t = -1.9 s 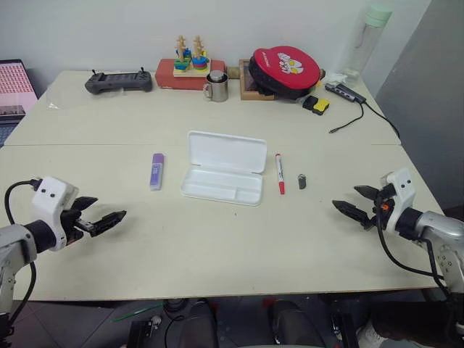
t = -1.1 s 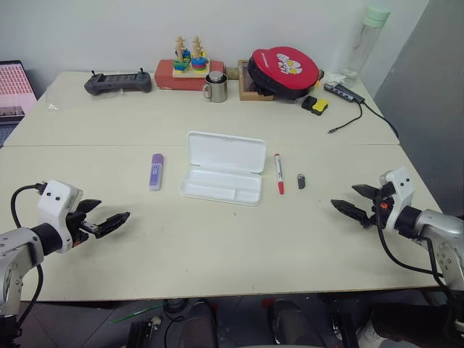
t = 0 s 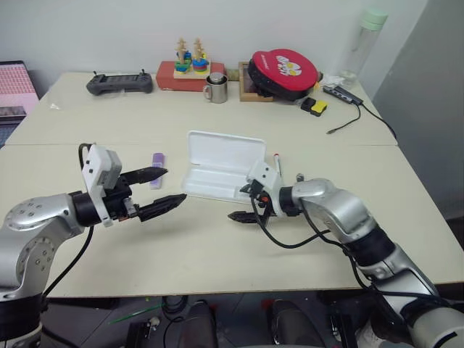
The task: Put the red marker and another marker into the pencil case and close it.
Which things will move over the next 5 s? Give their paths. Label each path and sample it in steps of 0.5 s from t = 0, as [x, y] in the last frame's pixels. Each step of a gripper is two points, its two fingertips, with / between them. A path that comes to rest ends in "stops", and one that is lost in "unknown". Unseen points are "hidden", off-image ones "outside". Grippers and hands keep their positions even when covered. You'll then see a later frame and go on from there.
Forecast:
white plastic pencil case: [224, 168] [223, 169] [228, 167] [224, 181] [223, 187] stops
red and white marker: [279, 174] [279, 174] [279, 174] [279, 174] [279, 174] [278, 174] [277, 173] [263, 175] [240, 181] [220, 188] [219, 192]
left gripper: [167, 170]/[186, 195] [164, 178]/[183, 202] [164, 178]/[183, 201] [170, 178]/[189, 201] [183, 175]/[200, 200] [196, 171]/[211, 197] [208, 168]/[223, 194] [195, 172]/[211, 196] [167, 180]/[187, 200] [146, 186]/[169, 204] [133, 180]/[159, 190]
right gripper: [239, 190]/[228, 215] [241, 194]/[236, 207] [239, 198]/[236, 203] [237, 207]/[235, 220] [244, 196]/[240, 213] [260, 185]/[255, 197] [277, 175]/[270, 182] [267, 175]/[262, 180] [246, 179]/[242, 186] [227, 186]/[224, 194] [224, 175]/[216, 198]

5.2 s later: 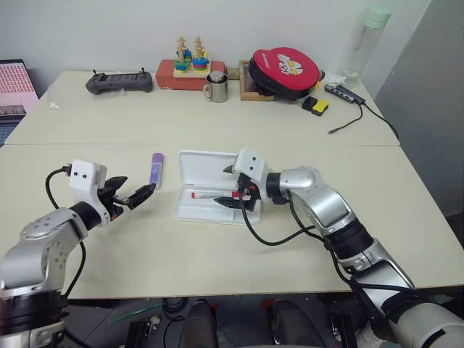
purple highlighter: [157, 172] [156, 171] [157, 170] [170, 172] [196, 179] [202, 205] [203, 211] stops
small dark grey eraser: hidden hidden hidden hidden hidden hidden hidden hidden [302, 181] [298, 181] [271, 185]
left gripper: [128, 178]/[155, 184] [142, 181]/[163, 183] [147, 178]/[160, 179] [159, 178]/[169, 183] [180, 176]/[184, 190] [187, 196]/[187, 211] [196, 195]/[195, 213] [227, 171]/[229, 203] [254, 160]/[265, 189] [248, 163]/[258, 193] [222, 181]/[227, 212]
right gripper: [223, 170]/[213, 199] [216, 148]/[202, 183] [221, 142]/[206, 176] [231, 145]/[217, 179] [245, 164]/[236, 200] [251, 173]/[240, 208] [261, 170]/[247, 200] [297, 162]/[275, 177] [312, 173]/[295, 178] [301, 178]/[295, 180] [271, 182]/[267, 186]

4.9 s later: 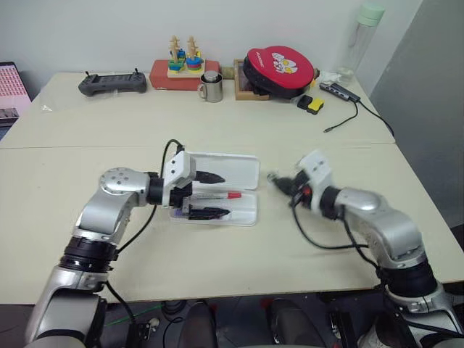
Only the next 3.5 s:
white plastic pencil case: [220, 188] [220, 188] [220, 188] [220, 188] [220, 188] [220, 188] [218, 200] [215, 204]
small dark grey eraser: [276, 180] [251, 205] [248, 211] [249, 214] [249, 214] [249, 214] [249, 214] hidden
left gripper: [225, 181]/[231, 212] [208, 183]/[214, 214] [208, 181]/[215, 213] [197, 171]/[209, 200] [160, 145]/[181, 166] [143, 139]/[165, 157] [152, 152]/[172, 173] [167, 172]/[185, 194]
right gripper: [276, 178]/[272, 181] [250, 201]/[246, 205] [247, 205]/[242, 213] [251, 188]/[240, 209] [245, 139]/[236, 152] [244, 137]/[239, 148] [239, 169]/[233, 173] [235, 200]/[231, 204]

